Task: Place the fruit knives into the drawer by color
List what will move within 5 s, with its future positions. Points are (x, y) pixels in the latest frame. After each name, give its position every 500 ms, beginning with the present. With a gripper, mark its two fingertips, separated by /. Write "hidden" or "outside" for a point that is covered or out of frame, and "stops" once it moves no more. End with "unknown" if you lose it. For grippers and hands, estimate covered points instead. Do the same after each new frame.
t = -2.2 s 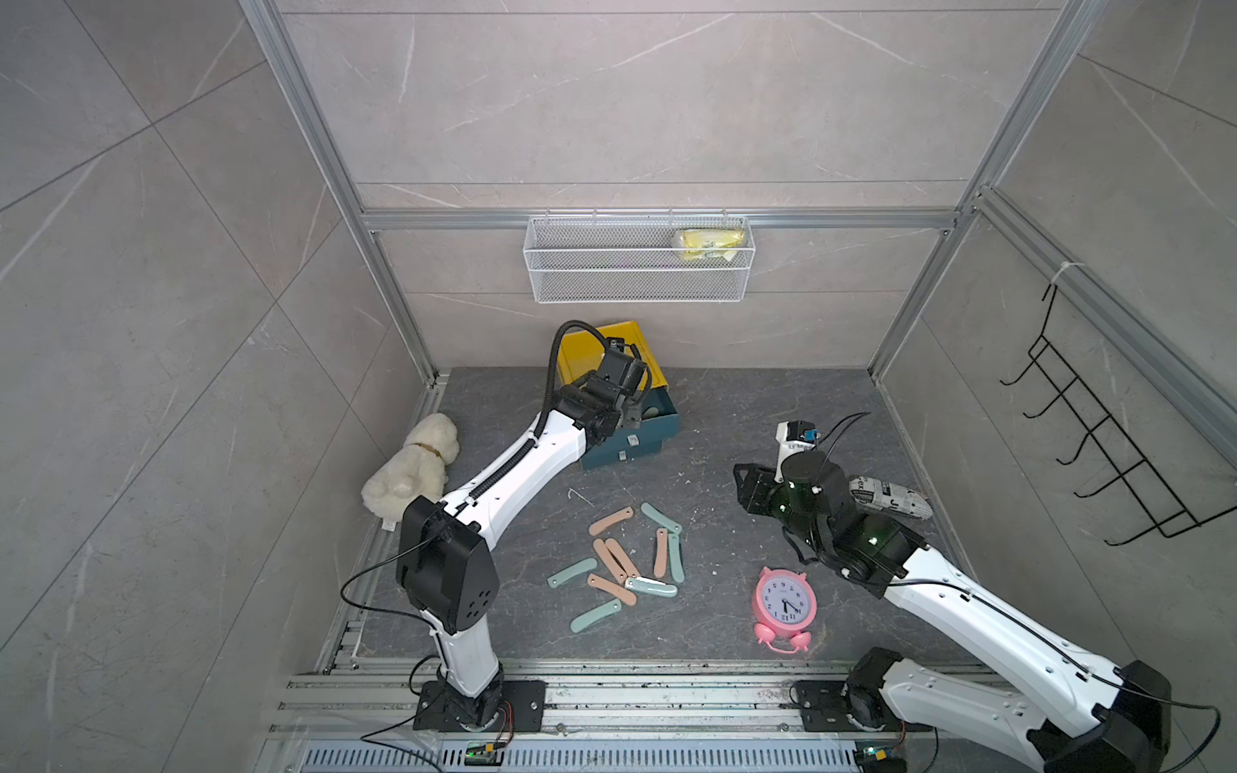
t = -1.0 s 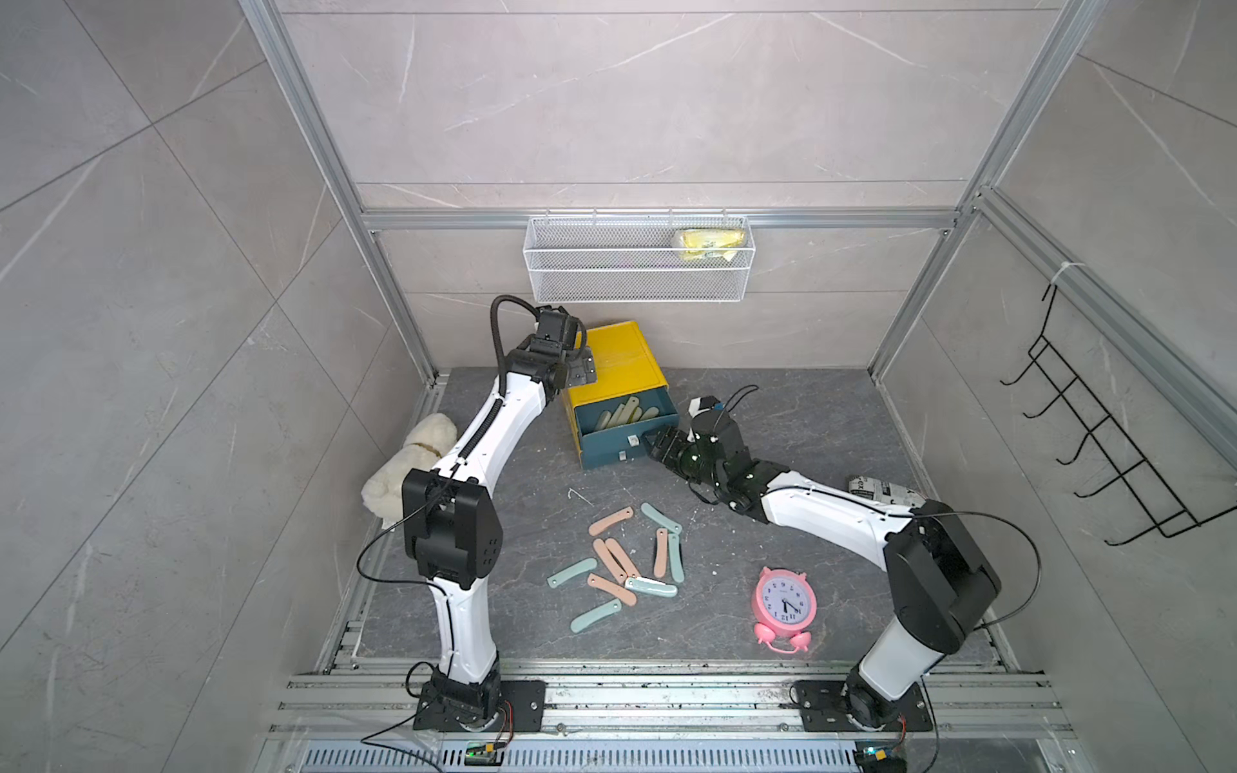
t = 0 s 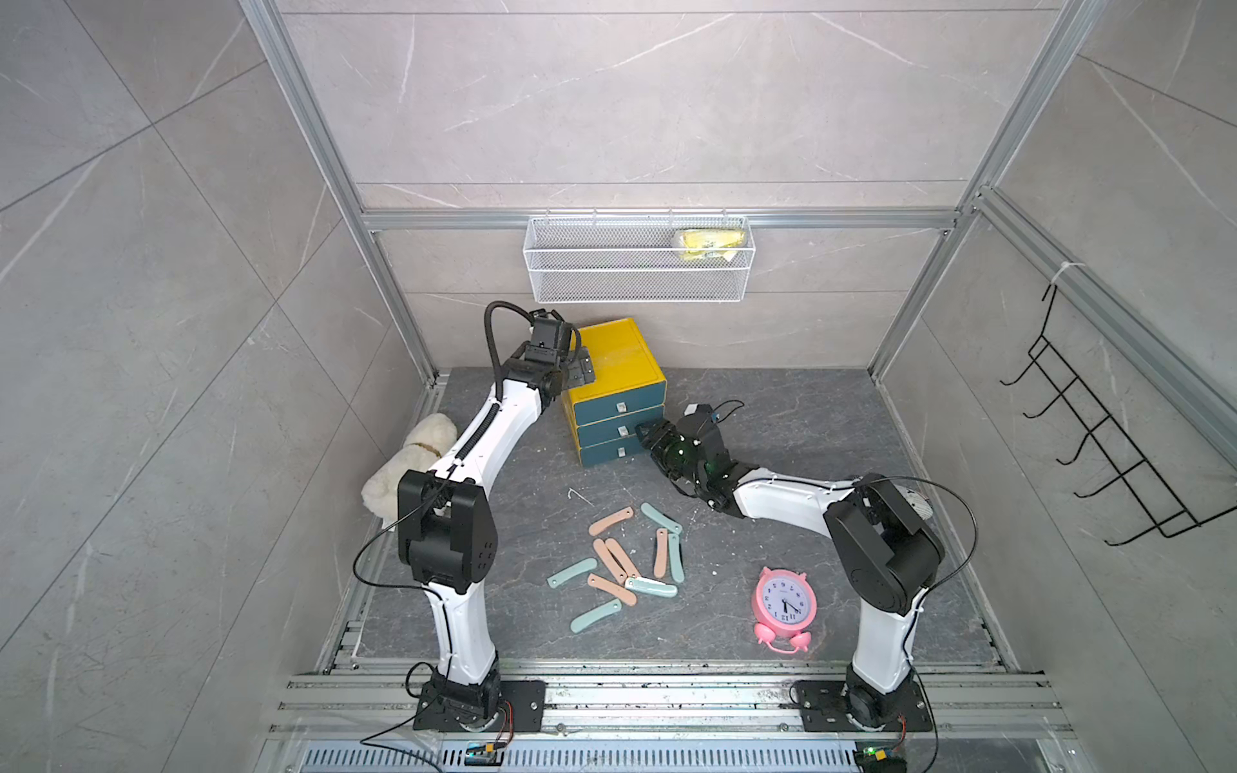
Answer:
teal drawer: (617, 419) (617, 420) (620, 425) (627, 434) stops
pink fruit knife: (661, 553) (661, 553) (661, 553) (661, 553) (661, 553) (661, 553) (661, 553) hidden (663, 553) (662, 544) (651, 489)
robot's left gripper: (542, 377)/(585, 366) (542, 377)/(586, 366) (542, 376)/(585, 365) (544, 377)/(587, 365) (542, 378)/(585, 365) (520, 389)/(565, 372) (529, 479)/(568, 454) (535, 517)/(572, 491) (538, 515)/(575, 490) (541, 518)/(578, 493) (545, 523)/(582, 498)
robot's right gripper: (636, 426)/(650, 444) (623, 427)/(631, 441) (618, 428)/(619, 429) (632, 457)/(632, 458) (635, 459)/(643, 472) (650, 489)/(667, 498) (648, 560)/(671, 557) (645, 562)/(669, 557) (653, 554)/(667, 549) (658, 551)/(669, 547) (648, 507)/(659, 504)

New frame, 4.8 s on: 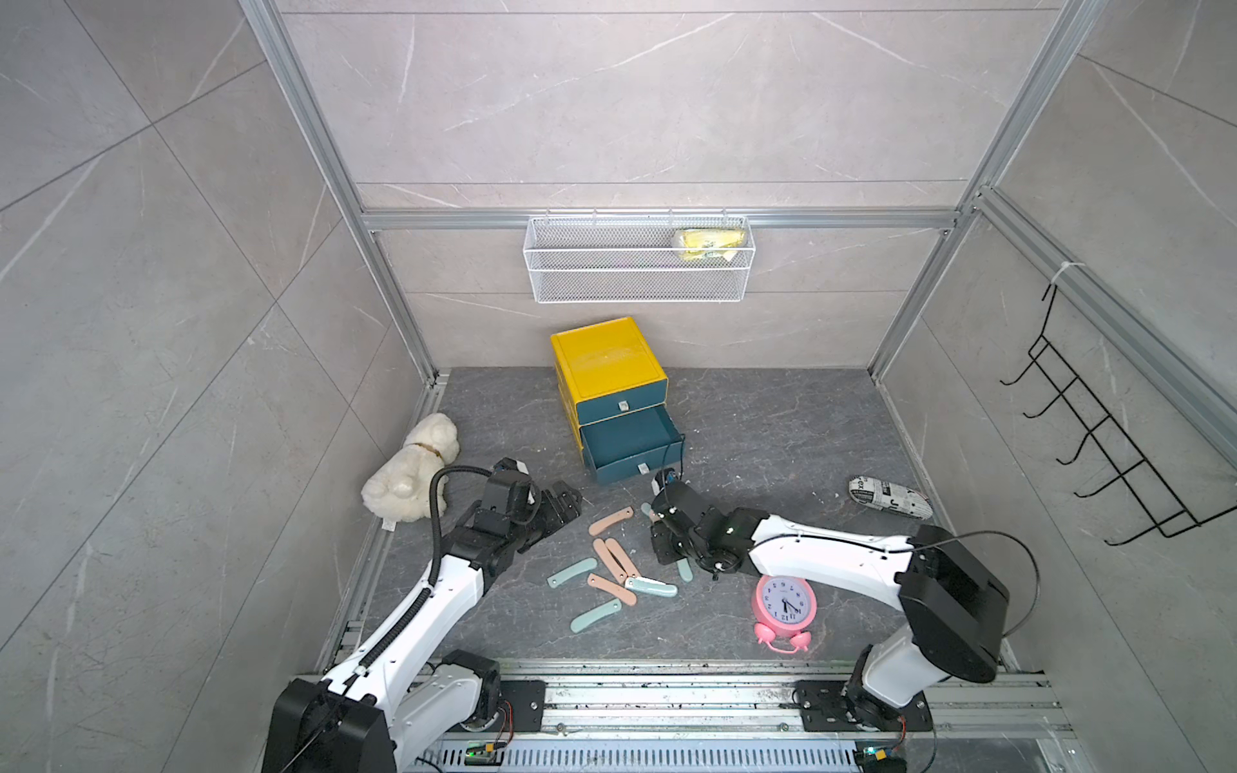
pink fruit knife: (659, 533) (642, 439) hidden (634, 448) stops
robot's left gripper: (543, 521)/(580, 496) (547, 524)/(584, 500) (550, 528)/(588, 505) (556, 523)/(598, 505) (581, 539)/(621, 535) (596, 571)/(631, 573) (597, 595)/(632, 596) (625, 569)/(656, 573) (615, 575)/(655, 586) (622, 575)/(656, 586) (595, 568)/(630, 574)
robot's right gripper: (654, 535)/(666, 531) (635, 443)/(647, 442) (630, 429)/(648, 430) (623, 421)/(647, 424) (667, 464)/(690, 466) (682, 484)/(705, 486) (686, 481)/(709, 483) (697, 481)/(721, 484) (704, 484)/(727, 487) stops

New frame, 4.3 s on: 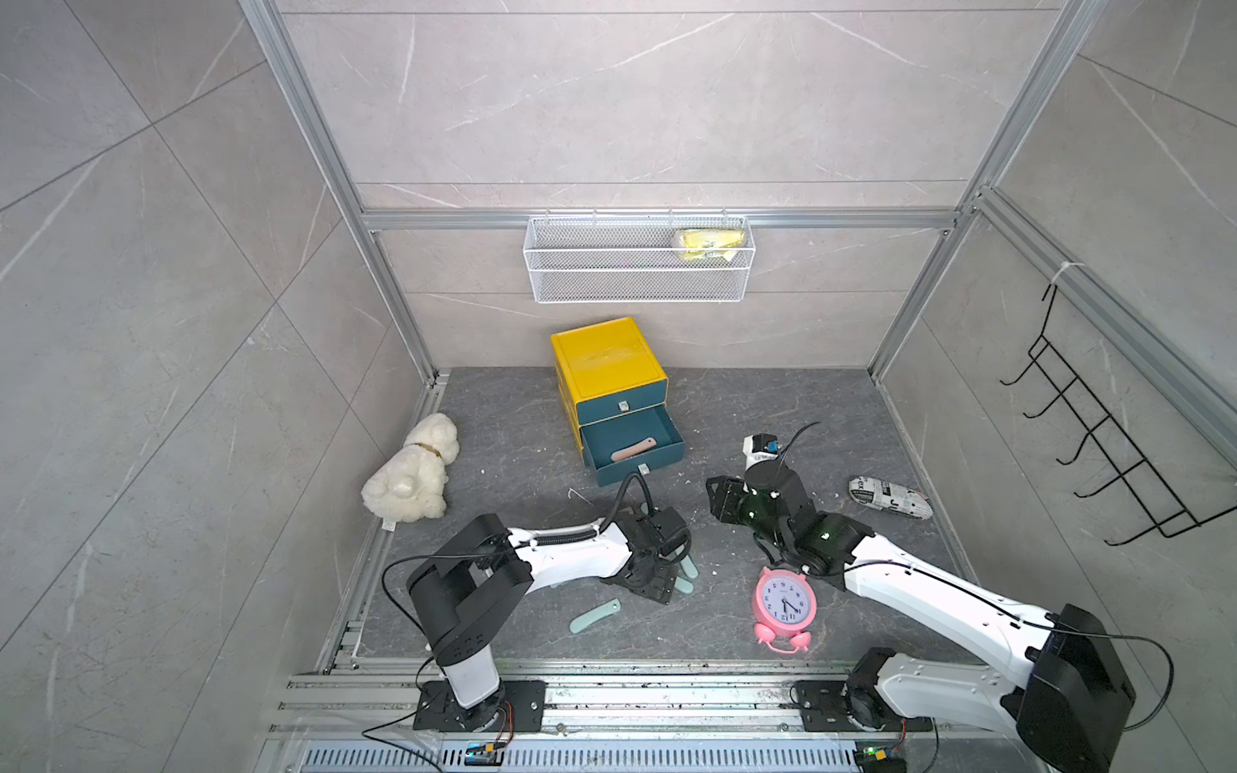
robot's left gripper: (621, 576)/(662, 589) (618, 574)/(647, 581) (588, 565)/(620, 570) (606, 557)/(623, 561) (589, 564)/(609, 568) (597, 548)/(623, 550) (598, 547)/(619, 548) (600, 549)/(613, 549) (602, 549)/(613, 551) (631, 448)/(641, 449) (632, 420)/(645, 425)

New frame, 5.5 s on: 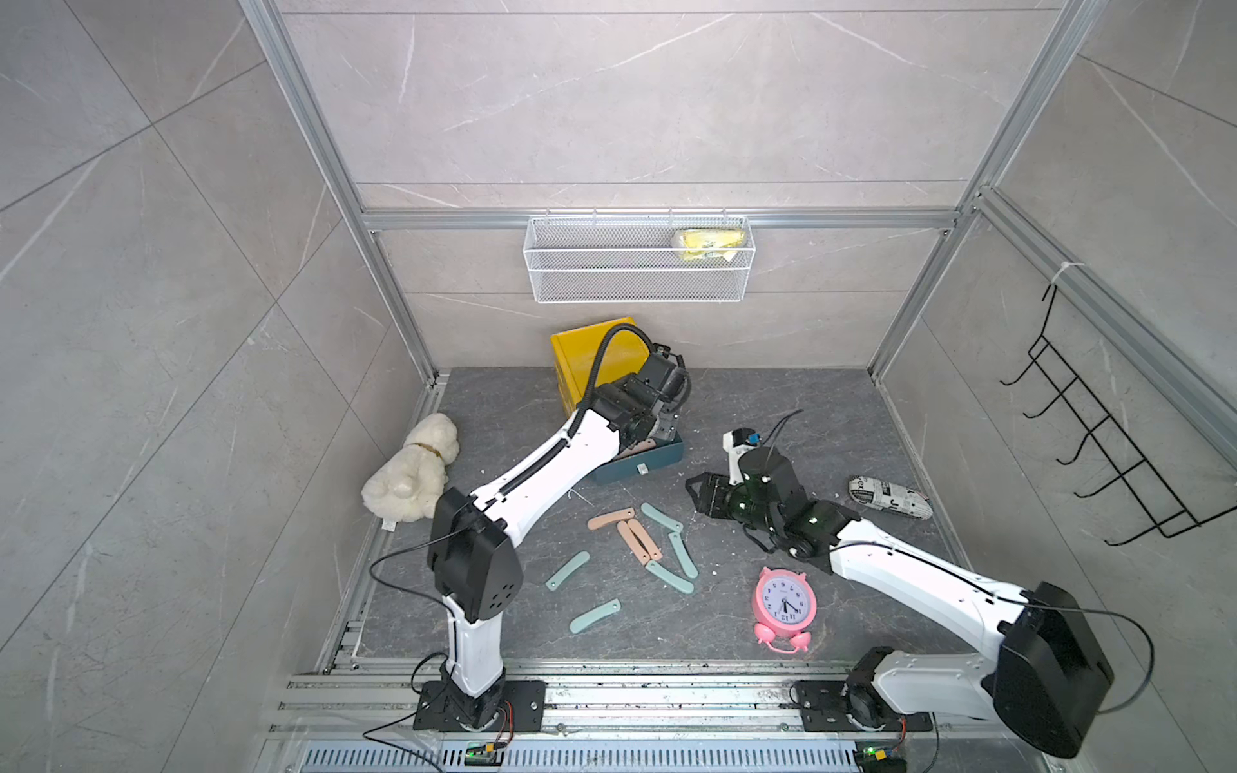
pink fruit knife: (646, 539) (646, 539) (646, 539) hidden hidden (651, 508) (647, 450) (644, 415) hidden hidden (659, 436)
robot's left gripper: (627, 404)/(666, 414) (566, 448)/(619, 451) (538, 495)/(592, 492) (535, 496)/(589, 492) (532, 496)/(585, 491) (525, 517)/(578, 510) (532, 527)/(583, 519) (545, 529)/(595, 521) (566, 538)/(612, 532) (609, 544)/(644, 543) (625, 536)/(653, 537)
robot's right gripper: (686, 484)/(709, 487) (633, 523)/(653, 519) (637, 543)/(656, 537) (641, 539)/(658, 533) (643, 536)/(653, 531) (646, 512)/(655, 508) (635, 424)/(645, 424) (637, 408)/(653, 412) (642, 418)/(664, 422) (690, 463)/(713, 466) (709, 475)/(733, 478)

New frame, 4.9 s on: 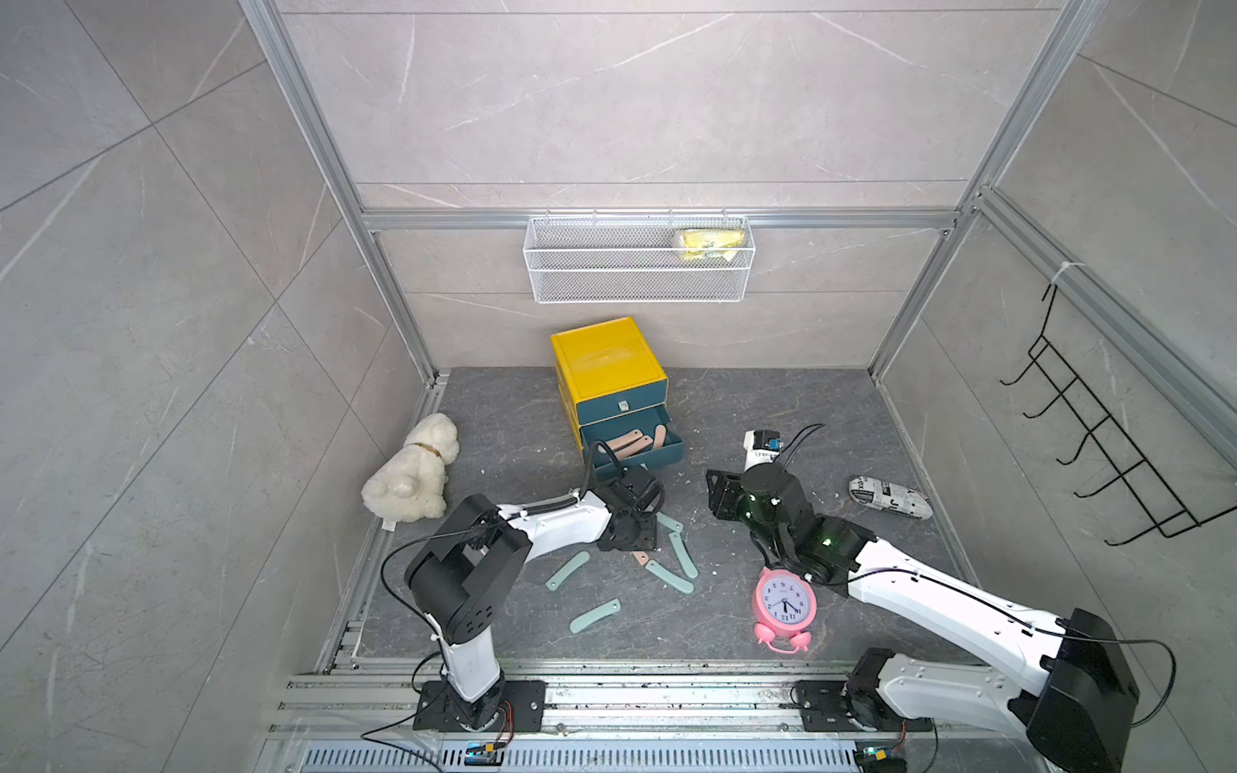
pink fruit knife: (632, 545) (640, 543) (636, 533) (632, 526) hidden hidden (626, 439) stops
robot's left gripper: (621, 540)/(651, 540) (632, 536)/(651, 541) (628, 543)/(638, 546) (633, 472)/(644, 474) (623, 426)/(633, 428) (609, 424)/(642, 429) (554, 480)/(599, 477) (558, 529)/(582, 521) (583, 505)/(598, 497) (621, 527)/(638, 521) (610, 531)/(643, 525)
robot's right gripper: (708, 473)/(731, 476) (712, 478)/(735, 481) (712, 478)/(735, 481) (711, 478)/(734, 482) (707, 481)/(730, 485) (685, 491)/(710, 493) (625, 516)/(647, 513) (632, 501)/(653, 499) (649, 497)/(670, 495) (657, 505)/(681, 504) (668, 503)/(692, 502)

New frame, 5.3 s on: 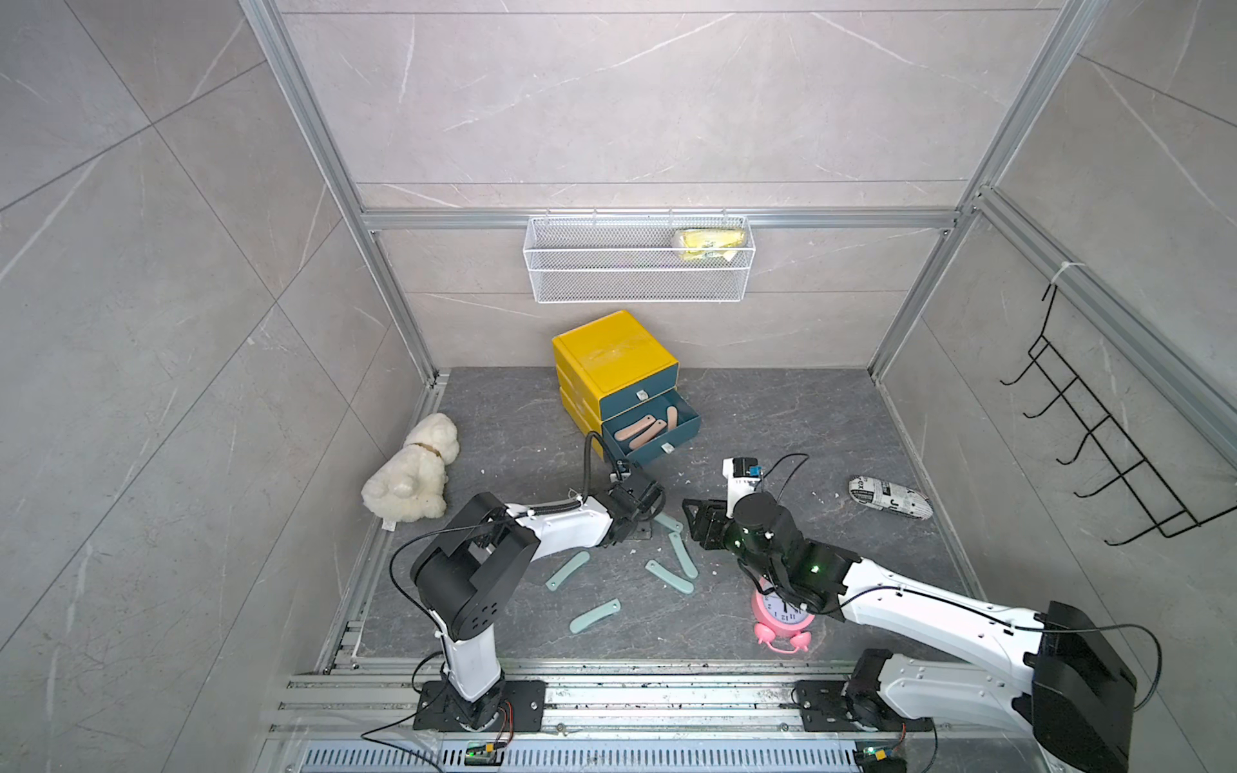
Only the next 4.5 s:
teal drawer: (651, 431) (651, 431) (651, 431) (651, 431) (651, 431) (638, 425) (631, 429) (630, 429) (627, 424) (617, 408)
robot's left gripper: (612, 524)/(641, 522) (604, 531)/(615, 531) (592, 530)/(603, 530) (635, 444)/(647, 445) (632, 425)/(642, 426) (602, 428)/(613, 428) (583, 410)/(622, 409) (544, 363)/(588, 354) stops
robot's right gripper: (684, 502)/(708, 502) (689, 501)/(713, 501) (687, 503)/(712, 503) (695, 494)/(719, 497) (698, 492)/(722, 495) (693, 491)/(718, 495) (669, 484)/(694, 489) (654, 464)/(677, 475) (635, 435)/(654, 451) (617, 415)/(632, 433)

